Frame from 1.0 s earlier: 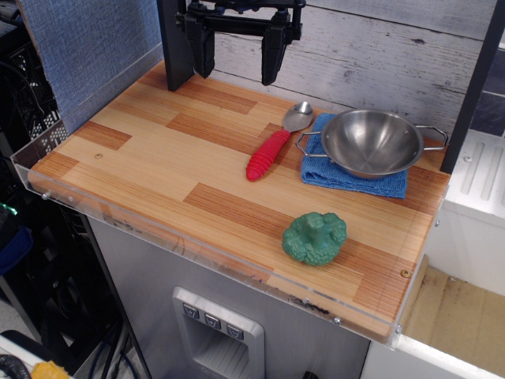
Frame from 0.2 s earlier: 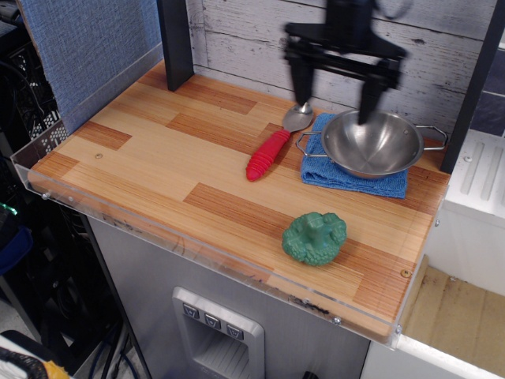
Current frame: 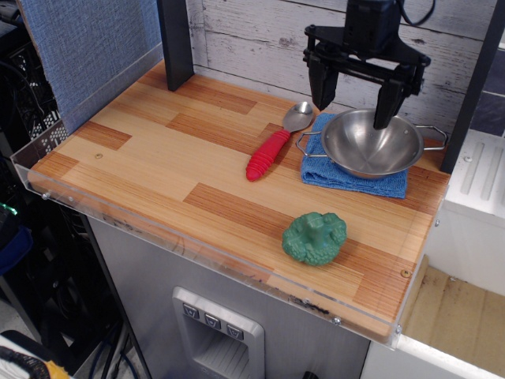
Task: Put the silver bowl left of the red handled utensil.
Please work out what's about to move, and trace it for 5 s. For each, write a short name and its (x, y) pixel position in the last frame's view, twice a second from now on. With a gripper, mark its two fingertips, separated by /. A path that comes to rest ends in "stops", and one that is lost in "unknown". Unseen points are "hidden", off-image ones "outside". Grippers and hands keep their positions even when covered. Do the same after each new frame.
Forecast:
silver bowl: (372, 144) (372, 144) (372, 144) (371, 146) (369, 148) (366, 151) (358, 153) (351, 150) (344, 147) (337, 137) (268, 122)
black robot gripper: (321, 109)/(379, 129) (352, 133)/(408, 155) (355, 156)/(411, 176) (364, 174)/(417, 195) (380, 187)/(421, 207) (388, 187)/(411, 198) (391, 180)/(403, 187) (376, 147)/(388, 152) (357, 128)/(368, 132) (349, 115)/(360, 118) (275, 93)/(284, 95)

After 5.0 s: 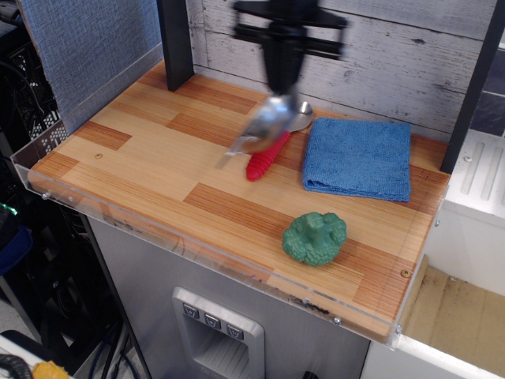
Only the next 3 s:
silver bowl: (268, 122) (164, 108) (150, 115) (160, 125) (164, 136) stops
black robot gripper: (275, 93)/(284, 95) (165, 79)/(174, 80) (152, 89)/(162, 88) (182, 116)/(193, 115) (200, 144)/(211, 144) (183, 75)/(231, 82) (198, 58)/(256, 71)

